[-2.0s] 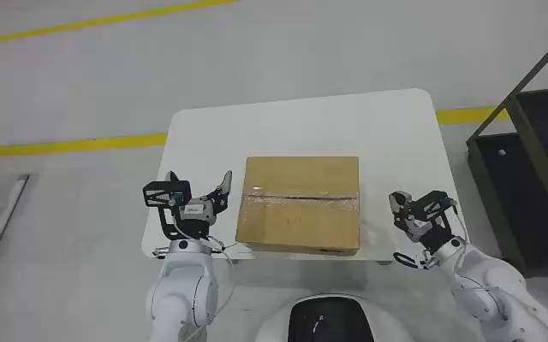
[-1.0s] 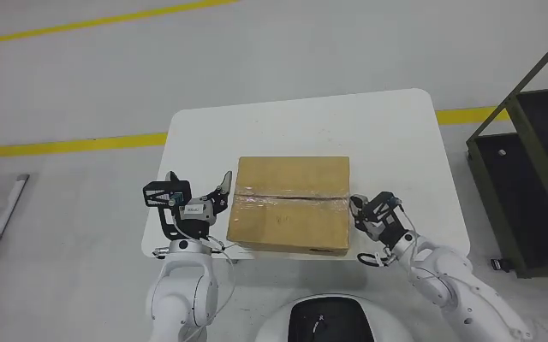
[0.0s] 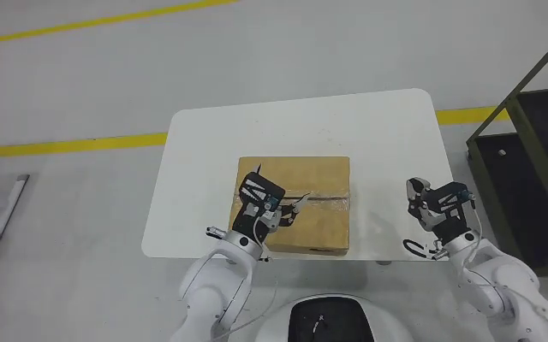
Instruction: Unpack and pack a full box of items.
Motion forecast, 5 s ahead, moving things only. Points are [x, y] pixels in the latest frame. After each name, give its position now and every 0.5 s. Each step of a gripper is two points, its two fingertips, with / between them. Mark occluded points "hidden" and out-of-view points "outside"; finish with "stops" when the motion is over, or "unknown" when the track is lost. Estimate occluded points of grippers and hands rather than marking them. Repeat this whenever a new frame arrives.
clear packing tape strip: [291, 198] [291, 198] [291, 198] [291, 198] [291, 198] [279, 197] [266, 196] [237, 195] [204, 193] [196, 193] [191, 192]
robot's left gripper: [253, 164]/[310, 197] [300, 173]/[336, 222] [312, 171]/[334, 221] [310, 170]/[327, 211] [320, 181]/[329, 205] [324, 195]/[325, 195] [307, 176]/[307, 176] [236, 158]/[236, 158] [163, 167]/[164, 167] [146, 176]/[146, 176] [99, 189]/[152, 187]
robot's right gripper: [407, 180]/[407, 180] [411, 178]/[412, 178] [418, 177]/[418, 177] [415, 178]/[416, 177] [415, 180]/[416, 179] [415, 181]/[416, 181] [415, 177]/[415, 177] [402, 173]/[402, 173] [395, 173]/[395, 173] stops

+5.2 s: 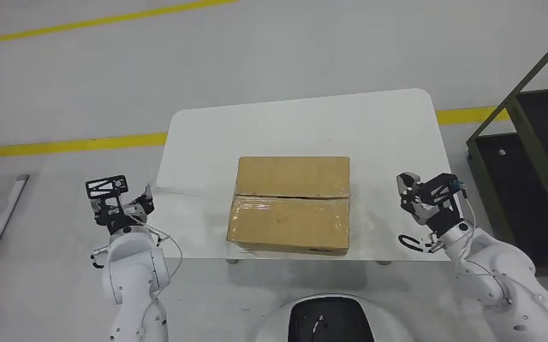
clear packing tape strip: [189, 192] [183, 188] [183, 187] [189, 189] [185, 185] [179, 175] [208, 189] [215, 193] stops
robot's left gripper: [89, 201]/[152, 187] [83, 212]/[139, 182] [86, 198]/[147, 175] [97, 194]/[156, 173] [86, 187]/[149, 168] [70, 184]/[134, 161] [83, 165]/[156, 155] [238, 146]/[295, 180] [293, 160]/[313, 209] [285, 153]/[299, 200] [275, 129]/[293, 174]
robot's right gripper: [397, 176]/[397, 176] [395, 178]/[395, 177] [387, 172]/[388, 172] [341, 186]/[341, 186] [335, 191]/[335, 190] [336, 190]/[336, 190] [345, 179]/[346, 178] [382, 163]/[383, 163] [407, 169]/[408, 169] stops

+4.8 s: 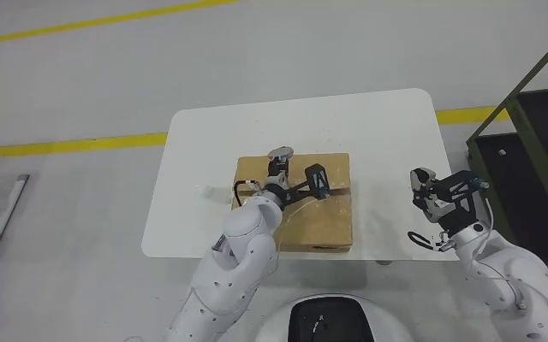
brown cardboard box: [292, 203] [291, 192] [290, 187] [290, 186] [290, 183] stops
robot's left gripper: [282, 144]/[296, 190] [278, 100]/[296, 146] [284, 88]/[309, 134] [284, 88]/[309, 134] [262, 91]/[291, 132] [265, 96]/[287, 137] [263, 95]/[287, 135] [240, 99]/[283, 135] [198, 127]/[248, 161] stops
robot's right gripper: [411, 171]/[411, 171] [408, 171]/[409, 171] [411, 169]/[411, 169] [413, 171]/[414, 171] [408, 173]/[408, 172] [404, 174]/[405, 174] [399, 173]/[400, 173] [390, 174]/[390, 174] [379, 185]/[379, 185] [349, 197]/[360, 184] [336, 196]/[347, 186]

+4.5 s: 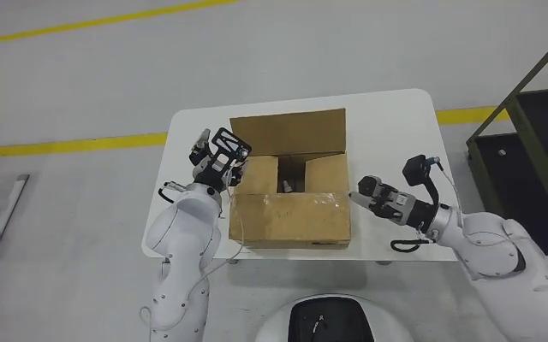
robot's left gripper: [199, 131]/[248, 164] [199, 131]/[248, 164] [199, 131]/[248, 164] [199, 131]/[248, 164] [229, 125]/[271, 169] [253, 138]/[277, 191] [263, 143]/[283, 199] [272, 154]/[288, 213] [266, 151]/[282, 211] stops
robot's right gripper: [349, 197]/[360, 184] [336, 196]/[347, 186] [336, 207]/[344, 196] [339, 211]/[339, 210] [342, 200]/[342, 199] [345, 198]/[345, 197] [360, 192]/[381, 159] [348, 178]/[356, 168] [338, 222]/[338, 221] [338, 224]/[338, 224] [375, 183]/[375, 183]

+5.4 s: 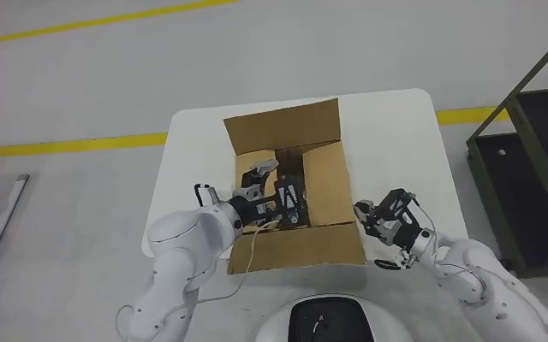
brown cardboard box: [291, 189] [289, 192] [288, 193] [294, 195] [308, 198] [302, 200] [295, 198] [295, 198] [293, 197] [279, 193] [273, 191]
clear bottle with blue label: [286, 208] [280, 209] [277, 209] [278, 208] [295, 203] [294, 205] [294, 205] [294, 205] [290, 206] [272, 207] [266, 208]
small white spray bottle: hidden hidden hidden [296, 197] [310, 196] [308, 198] [308, 198] [308, 198] [305, 198] [290, 198] [285, 197]
robot's left gripper: [269, 156]/[285, 215] [269, 162]/[287, 215] [259, 167]/[273, 213] [260, 181]/[261, 182] [262, 170]/[263, 171] [223, 153]/[254, 185] [184, 147]/[217, 190] [186, 162]/[217, 203] [187, 143]/[222, 188] [198, 134]/[236, 183] [237, 135]/[274, 191]
robot's right gripper: [352, 207]/[353, 207] [368, 195]/[369, 195] [369, 184]/[369, 183] [346, 187]/[347, 186] [354, 179]/[354, 179] [345, 190]/[345, 190] [342, 195]/[342, 194] [356, 181]/[357, 181] [371, 191]/[371, 191] [343, 184]/[343, 184] [344, 171]/[344, 171]

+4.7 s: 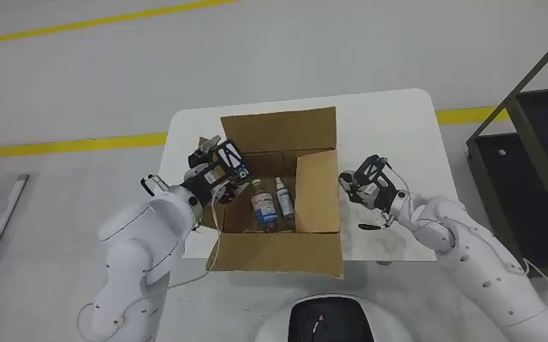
brown cardboard box: [273, 192] [272, 191] [271, 191] [271, 191] [271, 191] [274, 191] [277, 191] [281, 191] [287, 190] stops
robot's left gripper: [210, 135]/[248, 186] [237, 135]/[273, 191] [266, 164]/[304, 205] [282, 181]/[316, 208] [283, 187]/[310, 182] [288, 201]/[311, 189] [304, 198]/[323, 186] [343, 184]/[360, 181] [365, 195]/[386, 192] [368, 207]/[391, 206] [366, 208]/[389, 206]
robot's right gripper: [338, 178]/[338, 178] [359, 168]/[359, 168] [388, 173]/[388, 173] [387, 180]/[387, 179] [386, 184]/[386, 184] [382, 189]/[382, 188] [380, 187]/[384, 184] [397, 170]/[408, 166] [403, 161]/[412, 159] [388, 163]/[399, 159] [378, 175]/[386, 171]

